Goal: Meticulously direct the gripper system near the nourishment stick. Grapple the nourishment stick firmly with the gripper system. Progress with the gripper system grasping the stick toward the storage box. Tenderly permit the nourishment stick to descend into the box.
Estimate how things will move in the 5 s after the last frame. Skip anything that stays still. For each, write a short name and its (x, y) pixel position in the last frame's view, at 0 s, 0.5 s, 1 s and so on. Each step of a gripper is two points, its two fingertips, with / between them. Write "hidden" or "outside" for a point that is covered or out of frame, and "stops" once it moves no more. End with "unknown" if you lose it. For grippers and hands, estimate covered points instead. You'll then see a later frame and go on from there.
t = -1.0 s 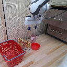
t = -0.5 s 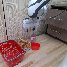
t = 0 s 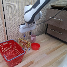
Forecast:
yellow patterned snack box: (24, 44) (24, 44) (24, 45) (25, 45) (24, 44) (24, 38) (23, 32) (18, 27) (11, 31) (11, 38) (11, 44)
gripper: (30, 34)/(25, 36) (29, 37)/(24, 39) (27, 40)/(23, 42) (28, 43)/(24, 44) (25, 43)/(24, 44) (26, 37)/(24, 37) (24, 30)/(23, 30) (19, 25)/(17, 26) (12, 28)/(10, 29) (10, 36)/(7, 36) (11, 41)/(8, 42)

